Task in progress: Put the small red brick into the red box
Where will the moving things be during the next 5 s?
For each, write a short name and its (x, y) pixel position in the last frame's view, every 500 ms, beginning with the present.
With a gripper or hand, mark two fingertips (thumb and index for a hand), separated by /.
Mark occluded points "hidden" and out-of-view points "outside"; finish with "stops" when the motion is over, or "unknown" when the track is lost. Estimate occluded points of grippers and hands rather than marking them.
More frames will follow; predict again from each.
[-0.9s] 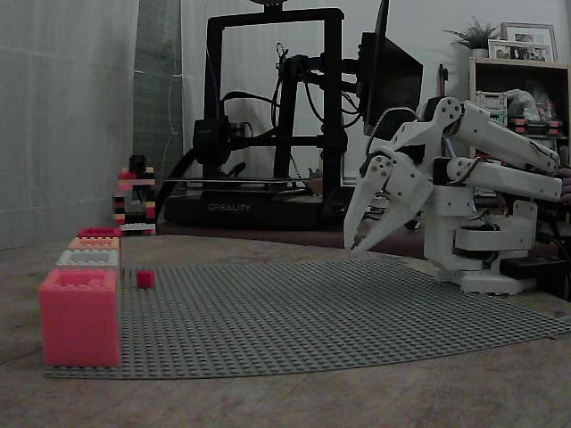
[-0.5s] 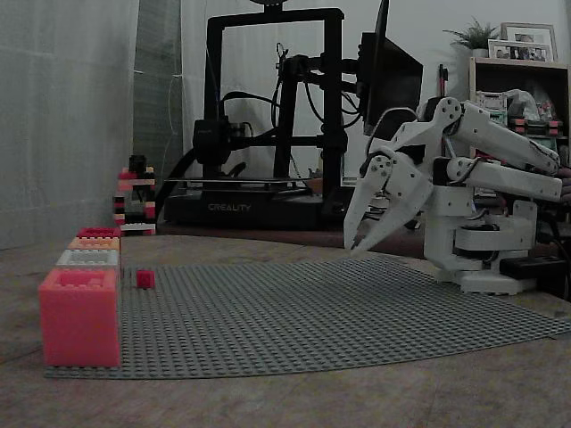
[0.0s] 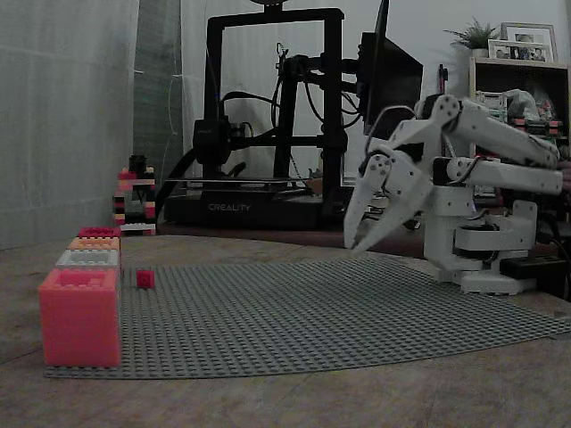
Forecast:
small red brick: (145, 279) (145, 279) (145, 279) (145, 279) (146, 279) (153, 260) (140, 225) (115, 213) (105, 227) hidden hidden
human hand on the left: outside (466, 169)/(457, 171) outside outside outside outside outside (418, 159)/(413, 157) (434, 149)/(426, 146) (477, 146)/(467, 144) (501, 171)/(492, 175)
human hand on the right: (565, 169)/(558, 164) (546, 136)/(540, 133) (535, 133)/(527, 131) (524, 129)/(514, 130) (518, 128)/(509, 130) (521, 128)/(511, 129) (517, 130)/(506, 132) (509, 133)/(498, 137) (521, 132)/(510, 134) (552, 144)/(542, 146) (567, 168)/(559, 173)
gripper: (351, 250)/(351, 250) (261, 221)/(261, 221) (183, 250)/(178, 250) (160, 274)/(153, 276) (151, 281)/(144, 282) (156, 285)/(153, 285) (138, 192)/(133, 188) (116, 223)/(112, 219) (108, 227)/(97, 214) (200, 197)/(200, 197) (349, 248)/(349, 248)

